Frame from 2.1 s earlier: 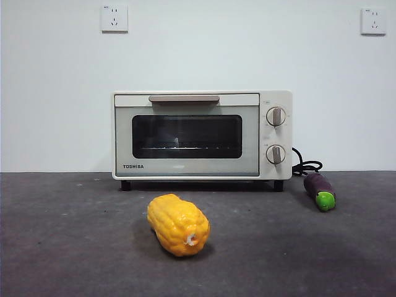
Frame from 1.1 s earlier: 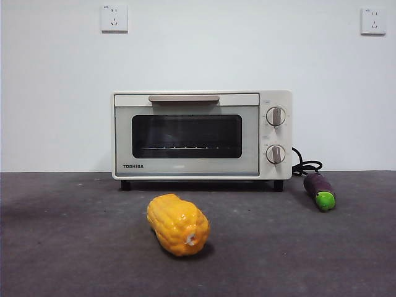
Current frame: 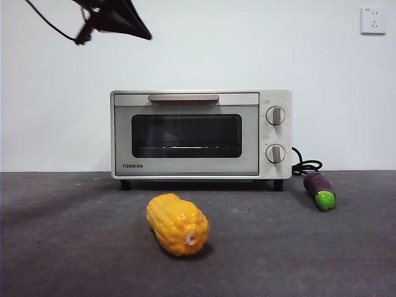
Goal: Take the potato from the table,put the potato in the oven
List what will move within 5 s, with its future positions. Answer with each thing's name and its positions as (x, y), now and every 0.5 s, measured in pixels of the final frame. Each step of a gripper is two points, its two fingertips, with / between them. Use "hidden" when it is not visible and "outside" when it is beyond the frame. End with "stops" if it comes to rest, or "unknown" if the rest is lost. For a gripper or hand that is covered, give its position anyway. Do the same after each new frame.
toaster oven door: (187, 135) (187, 135) (187, 135) (187, 135) (187, 135) (187, 135) (186, 136) (184, 142) (182, 158) (181, 177) (181, 180)
left gripper: (150, 39)/(152, 37) (160, 72)/(163, 70) (161, 84)/(164, 82) (165, 86)/(168, 84) (171, 95)/(174, 94) (171, 96)/(173, 95) (166, 103)/(169, 102) (165, 121)/(169, 121) (161, 154)/(165, 154) (151, 192)/(155, 192) (154, 156)/(158, 155)

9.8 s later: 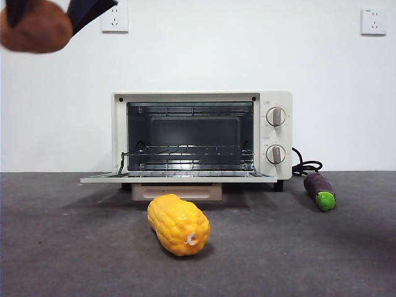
brown potato: (35, 26) hidden hidden hidden (219, 66) (212, 113) (194, 127) (194, 134) (197, 136) stops
right gripper: (11, 27)/(67, 38) outside outside outside (195, 72)/(251, 75) (191, 119)/(236, 123) (177, 131)/(212, 136) (178, 138)/(210, 142) (177, 137)/(218, 144) (172, 109)/(225, 114) (179, 32)/(228, 36)

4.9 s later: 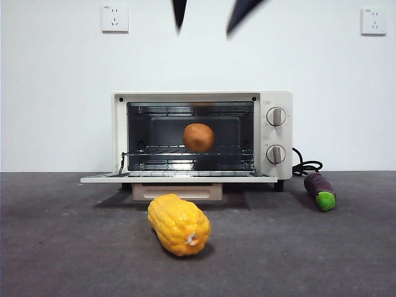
toaster oven door: (181, 180) (181, 180) (181, 180) (181, 180) (181, 180) (181, 180) (181, 180) (181, 178) (182, 170) (184, 154) (186, 137)
brown potato: (199, 137) (199, 137) (199, 137) (199, 137) (199, 137) (199, 137) (199, 137) (199, 137) (199, 134) (199, 130) (199, 129)
left gripper: outside outside (60, 20)/(66, 17) (57, 95)/(62, 92) (55, 166)/(60, 163) (69, 192)/(73, 189) (77, 195)/(81, 192) (82, 189)/(86, 186) (90, 180)/(93, 177) (108, 158)/(110, 155) (118, 117)/(121, 115)

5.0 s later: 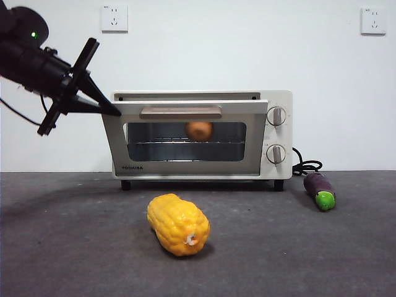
left gripper: (119, 116)/(121, 113) (119, 105)/(121, 103) (120, 97)/(121, 94) (118, 89)/(121, 86) (105, 60)/(108, 57) outside outside outside outside outside outside

